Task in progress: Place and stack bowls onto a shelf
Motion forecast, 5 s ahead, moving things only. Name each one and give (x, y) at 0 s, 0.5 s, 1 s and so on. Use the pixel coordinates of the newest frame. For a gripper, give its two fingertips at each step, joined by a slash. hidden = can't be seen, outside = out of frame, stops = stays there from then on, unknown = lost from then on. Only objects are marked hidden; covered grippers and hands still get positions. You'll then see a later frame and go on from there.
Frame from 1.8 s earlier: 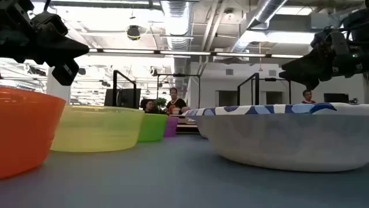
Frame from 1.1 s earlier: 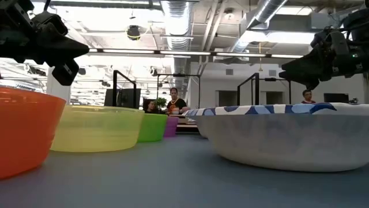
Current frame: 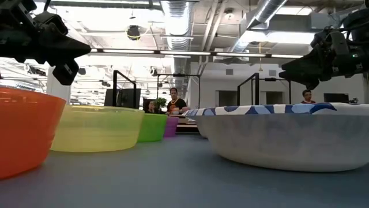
robot's left gripper: (89, 50)/(89, 50) (92, 52)/(92, 52) (96, 46)/(96, 46) outside outside (146, 54)/(151, 49) (138, 106)/(144, 104) (127, 114)/(134, 114) (125, 119)/(132, 118) (132, 118)/(139, 117) (132, 118)/(139, 117)

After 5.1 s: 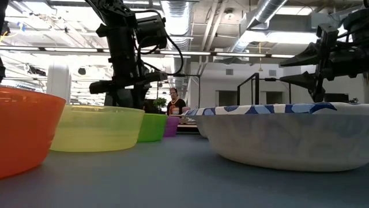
purple bowl: (156, 127) (159, 127) (162, 127) (165, 121) (170, 79) (175, 50) (169, 43) (160, 61) (151, 84) (144, 103) (145, 103)
green bowl: (135, 127) (131, 127) (127, 128) (122, 127) stops
yellow bowl: (93, 128) (89, 128) (85, 128) (78, 129) stops
orange bowl: (18, 132) (16, 131) (13, 131) (6, 131) stops
robot's left gripper: (132, 118)/(140, 117) (133, 129)/(141, 128) (141, 127)/(141, 127) (144, 121)/(144, 121) (151, 88)/(151, 88) (161, 56)/(161, 56) (164, 45)/(164, 45) (162, 63)/(162, 63) (159, 91)/(159, 91) (150, 102)/(150, 102) (154, 102)/(154, 102)

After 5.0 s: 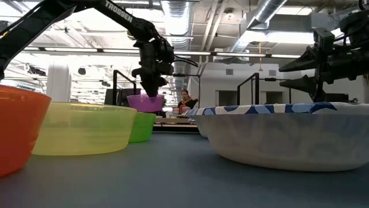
robot's left gripper: (154, 102)/(154, 102) (157, 102)/(155, 101) (168, 86)/(167, 85) (174, 57)/(175, 55) (169, 46)/(173, 42) (165, 25)/(169, 19) (164, 14)/(170, 8) (154, 31)/(159, 26) (159, 46)/(164, 41) (155, 47)/(161, 41) (137, 59)/(143, 53)

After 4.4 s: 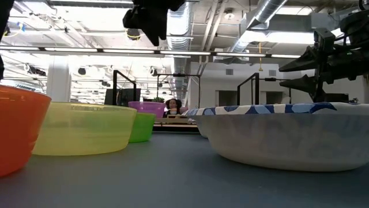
robot's left gripper: (158, 45)/(163, 40) (140, 56)/(147, 50) (141, 45)/(148, 36) (132, 54)/(138, 47) (129, 62)/(133, 56) (131, 55)/(136, 47) (139, 46)/(143, 37) (136, 55)/(139, 41) (110, 91)/(113, 86) (102, 107)/(107, 107) (97, 124)/(101, 124)

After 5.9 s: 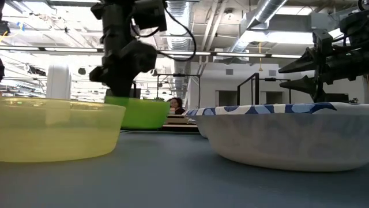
purple bowl: hidden hidden (147, 110) (147, 110) (147, 110) (147, 110) (147, 110) (144, 110) (141, 110) (139, 109) (137, 109)
green bowl: (137, 114) (152, 82) (162, 59) (155, 73) (150, 81) (149, 85) (148, 90) (145, 96) (142, 101) (140, 103) (137, 106)
robot's left gripper: (125, 105)/(125, 105) (156, 64)/(156, 64) (154, 58)/(154, 58) (150, 73)/(150, 73) (153, 81)/(153, 81) (153, 85)/(153, 85) (152, 89)/(152, 89) (147, 95)/(147, 95) (148, 96)/(148, 96) (142, 104)/(141, 103) (150, 100)/(148, 98)

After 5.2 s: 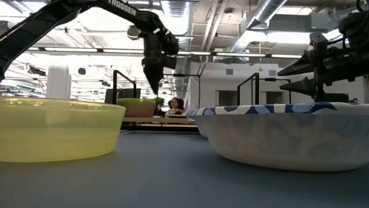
purple bowl: (137, 109) (137, 109) (139, 107) (142, 104) (148, 106) (148, 110) stops
green bowl: (137, 107) (137, 107) (140, 105) (144, 102) (148, 104) (148, 107) stops
robot's left gripper: (157, 94)/(155, 92) (154, 91)/(151, 89) (150, 106)/(146, 105) (160, 106)/(157, 106) (165, 104)/(163, 104) (165, 97)/(164, 97) (154, 47)/(153, 40) (153, 5)/outside outside outside outside

